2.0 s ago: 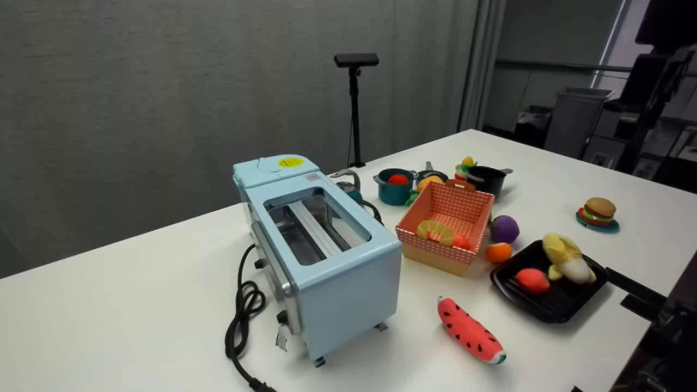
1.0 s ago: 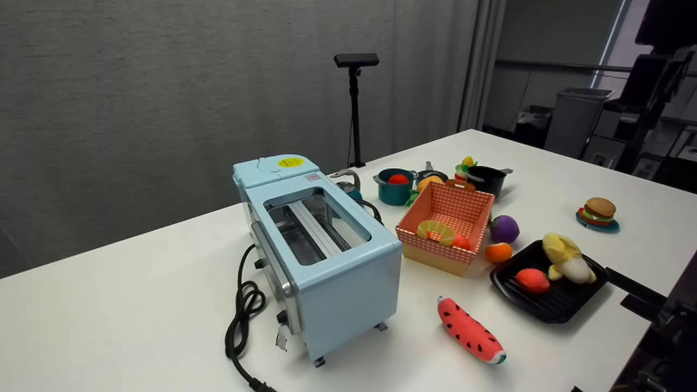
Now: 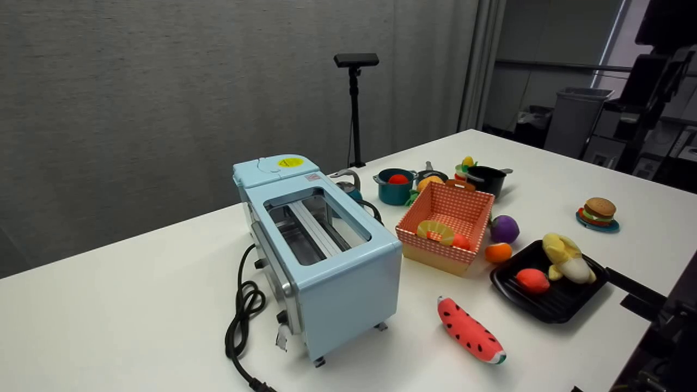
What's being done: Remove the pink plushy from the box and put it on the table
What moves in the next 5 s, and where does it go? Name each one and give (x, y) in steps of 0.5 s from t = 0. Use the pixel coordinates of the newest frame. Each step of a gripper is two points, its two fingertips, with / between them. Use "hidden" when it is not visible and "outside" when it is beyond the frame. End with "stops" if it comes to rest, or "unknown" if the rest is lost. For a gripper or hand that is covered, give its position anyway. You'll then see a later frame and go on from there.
gripper: (644, 126)/(623, 137) (644, 126)/(623, 137) (644, 126)/(623, 137) (613, 120)/(587, 128) (577, 120)/(547, 127) (557, 137)/(523, 143) (529, 141)/(495, 144) (518, 144)/(484, 146) (530, 156)/(496, 159) (544, 167)/(509, 171) (531, 163)/(496, 166)

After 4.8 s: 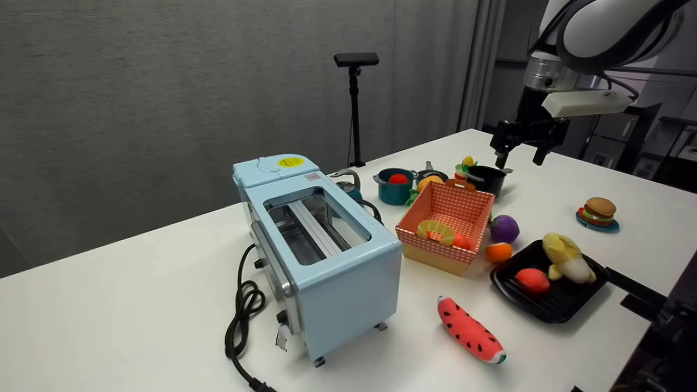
purple plush fruit: (503, 229) (503, 229) (503, 229) (503, 229) (503, 229) (505, 229) (506, 230) (510, 231) (517, 232) stops
gripper: (536, 164)/(501, 167) (530, 163)/(496, 166) (528, 169)/(494, 172) (524, 184)/(492, 187) (516, 195)/(485, 199) (516, 199)/(485, 204) (521, 205)/(490, 210) (531, 218)/(499, 224) (532, 221)/(500, 226) (531, 220)/(499, 226) (518, 214)/(487, 220)

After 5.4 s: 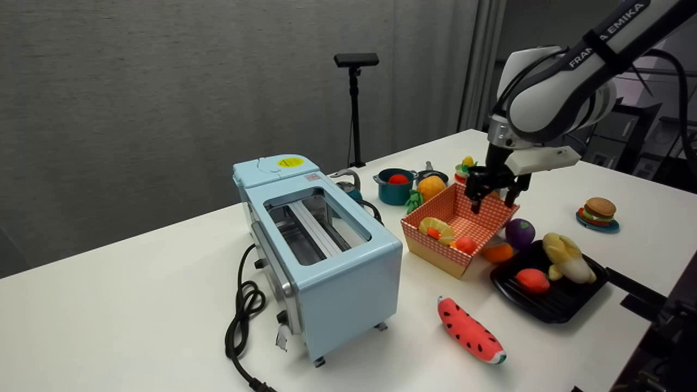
yellow pineapple ring: (436, 231) (436, 231) (436, 231) (436, 231) (434, 231) (432, 231) (432, 231) (431, 233) (428, 232) (421, 229) (420, 228)
small red toy fruit: (465, 247) (465, 247) (465, 247) (465, 247) (464, 247) (463, 247) (463, 247) (461, 248) (458, 246) (452, 246) (451, 245)
gripper: (507, 206)/(476, 212) (495, 203)/(465, 210) (473, 208)/(445, 218) (462, 208)/(435, 218) (455, 216)/(429, 227) (449, 216)/(423, 228) (447, 216)/(421, 229) (437, 220)/(411, 235) (436, 221)/(411, 236) (440, 224)/(415, 238) (439, 228)/(417, 240)

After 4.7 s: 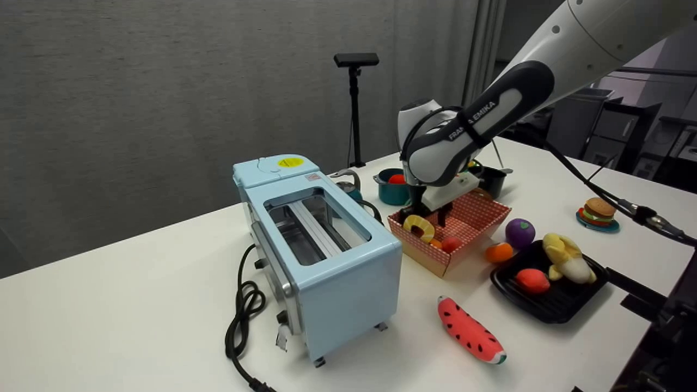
pink strawberry plushy: (420, 232) (422, 231) (426, 226) (441, 210) (459, 197) (488, 190) (529, 183) (558, 188) (572, 194) stops
gripper: (441, 226)/(416, 239) (437, 230)/(418, 240) (432, 233)/(426, 236) (441, 218)/(437, 220) (461, 202)/(456, 204) (487, 196)/(482, 197) (528, 190)/(523, 191) (557, 195)/(552, 196) (573, 202)/(561, 203) stops

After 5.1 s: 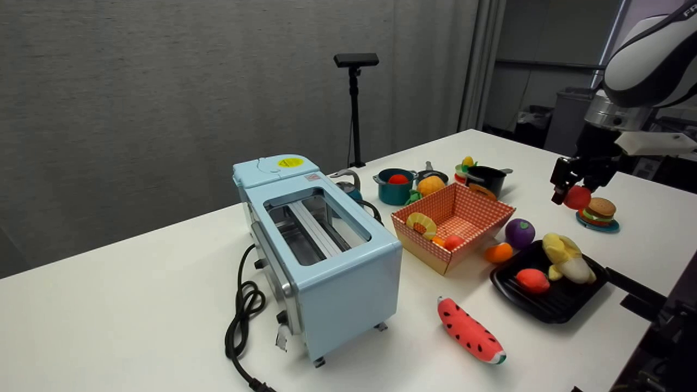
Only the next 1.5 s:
pink strawberry plushy: (577, 197) (574, 200) (593, 218) (646, 261)

